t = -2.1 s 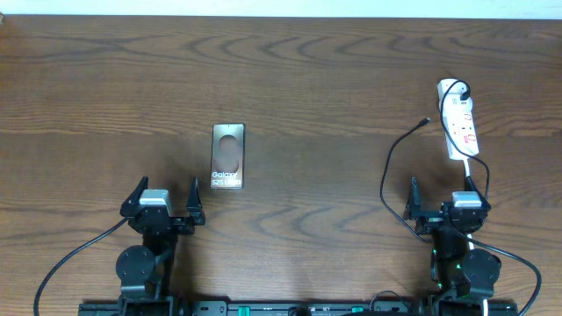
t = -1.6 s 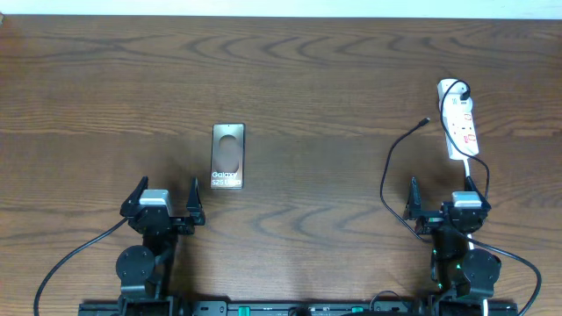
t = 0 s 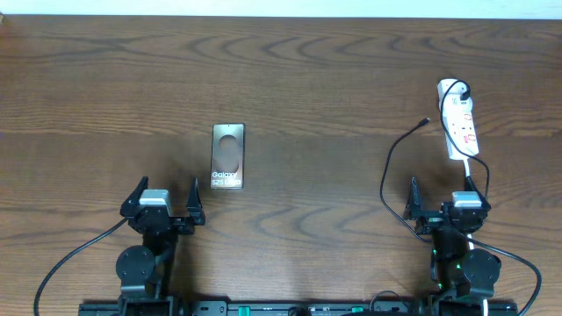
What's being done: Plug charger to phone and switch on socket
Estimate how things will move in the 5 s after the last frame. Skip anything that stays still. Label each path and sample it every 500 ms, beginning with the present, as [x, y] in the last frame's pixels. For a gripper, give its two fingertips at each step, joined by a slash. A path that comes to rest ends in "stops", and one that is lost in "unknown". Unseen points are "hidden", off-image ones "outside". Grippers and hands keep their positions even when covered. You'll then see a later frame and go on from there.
robot's left gripper: [150, 178]/[195, 180] [150, 178]/[195, 180] [144, 180]/[189, 178] [149, 174]/[195, 175] [150, 154]/[197, 151] [181, 146]/[223, 142] [191, 156]/[231, 150] [200, 135]/[243, 139] [202, 134]/[243, 137] [208, 149]/[246, 150] [210, 145]/[249, 145]

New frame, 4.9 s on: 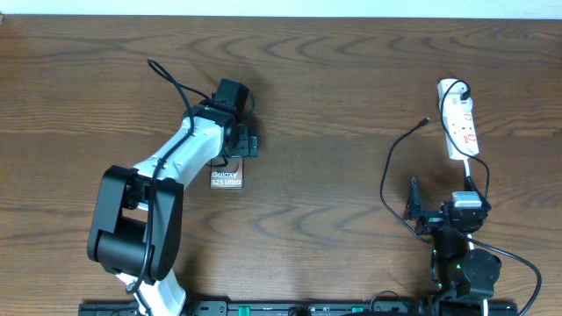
Galaxy S25 Ultra phone: [227, 156] [227, 156] [227, 156] [227, 156] [226, 156] [226, 156] [232, 156] [259, 154] [286, 151] [302, 144] [306, 139]
robot's left gripper: [210, 147]/[248, 147] [211, 148]/[249, 147] [212, 152]/[250, 152] [211, 154]/[249, 154] [211, 154]/[242, 154] [212, 154]/[240, 154] [217, 155]/[246, 154] [244, 160]/[270, 156] [279, 152]/[298, 147] [299, 146]/[310, 134] [302, 142]/[312, 123]

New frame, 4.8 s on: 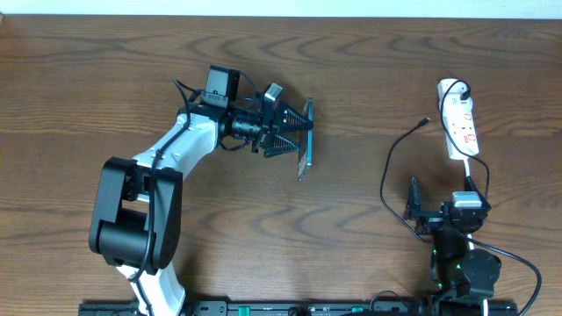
robot's left gripper: [302, 143]/[311, 126] [302, 143]/[312, 121] [302, 143]/[312, 121] [302, 143]/[312, 121] [303, 143]/[312, 120] [303, 142]/[312, 120] [304, 137]/[313, 117] stops
robot's right gripper: [413, 180]/[462, 178] [413, 180]/[462, 178] [413, 180]/[462, 178] [413, 180]/[462, 178] [413, 180]/[462, 178] [413, 180]/[462, 178] [413, 180]/[462, 178] [402, 182]/[448, 176] [389, 187]/[416, 182] [387, 197]/[421, 198] [396, 188]/[434, 196]

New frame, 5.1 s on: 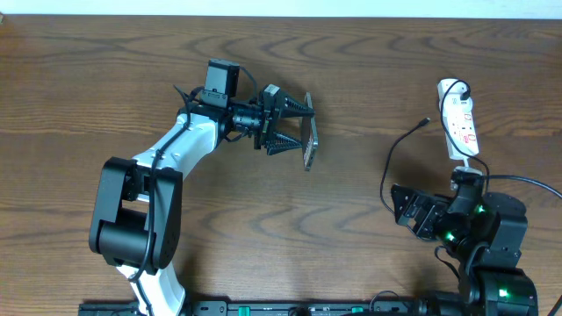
Galaxy S25 Ultra phone: [309, 132] [309, 132] [309, 130] [309, 130] [309, 130] [309, 130] [309, 130] [308, 129] [320, 125] [353, 138] [390, 156]
robot's left gripper: [304, 140]/[313, 114] [304, 140]/[313, 114] [304, 138]/[313, 112] [304, 138]/[313, 112] [304, 138]/[313, 112] [304, 138]/[313, 112] [304, 138]/[313, 112] [304, 138]/[313, 112] [307, 132]/[318, 101] [297, 94]/[306, 74] [249, 99]/[287, 82]
robot's right gripper: [393, 187]/[429, 196] [387, 173]/[421, 172] [335, 172]/[372, 157] [294, 153]/[339, 149] [297, 143]/[328, 146] [302, 144]/[318, 145] [307, 144]/[311, 144] [310, 144]/[310, 144] [316, 141]/[316, 141] [378, 153]/[378, 153] [390, 172]/[390, 172]

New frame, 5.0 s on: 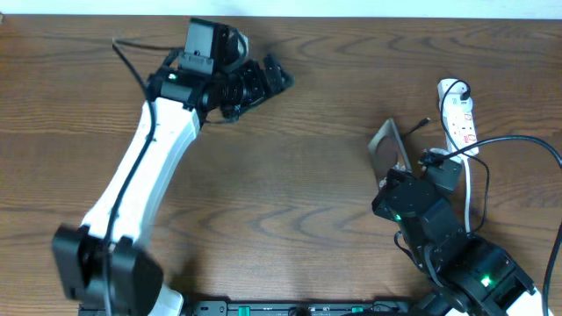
Galaxy S25 Ultra phone: [390, 156] [345, 143] [304, 131] [277, 122] [263, 123] [256, 124] [249, 126] [247, 126] [247, 125] [235, 125] [225, 127]
robot's left gripper: [249, 99]/[287, 82] [159, 140]/[211, 124] [201, 166]/[236, 154] [245, 147]/[269, 134] [255, 136]/[272, 118] [252, 129]/[258, 111] [251, 125]/[256, 110] [251, 122]/[254, 115] [253, 120]/[254, 119] [242, 118]/[243, 117] [225, 133]/[225, 132]
robot's right gripper: [390, 172]/[390, 172] [347, 158]/[347, 158] [320, 134]/[320, 134] [299, 136]/[299, 136] [282, 140]/[282, 140] [279, 139]/[279, 139] [271, 143]/[271, 143] [269, 144]/[269, 144] [271, 142]/[270, 142] [260, 155]/[256, 179] [264, 169]/[281, 183]

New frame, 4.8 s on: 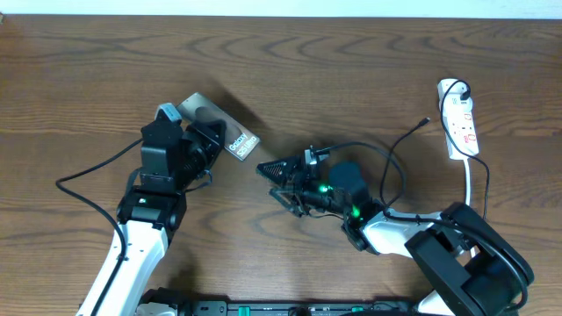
Galaxy S25 Ultra phone: [218, 126] [235, 127] [252, 127] [270, 141] [275, 145] stops
black charging cable: [435, 162] [435, 162] [435, 162] [435, 162] [435, 162] [435, 162] [433, 163] [428, 166] [417, 171] stops
robot's left gripper: [222, 124]/[223, 123] [227, 136]/[228, 135] [256, 125]/[256, 124] [276, 141]/[276, 139] stops
robot's right gripper: [259, 169]/[270, 191] [292, 160]/[316, 173] [342, 151]/[380, 166] [364, 145]/[398, 157] [396, 131]/[422, 149] [398, 122]/[417, 141] [401, 130]/[404, 132] [369, 137]/[369, 137] [334, 160]/[362, 159] [330, 154]/[358, 155] [345, 151]/[367, 153]

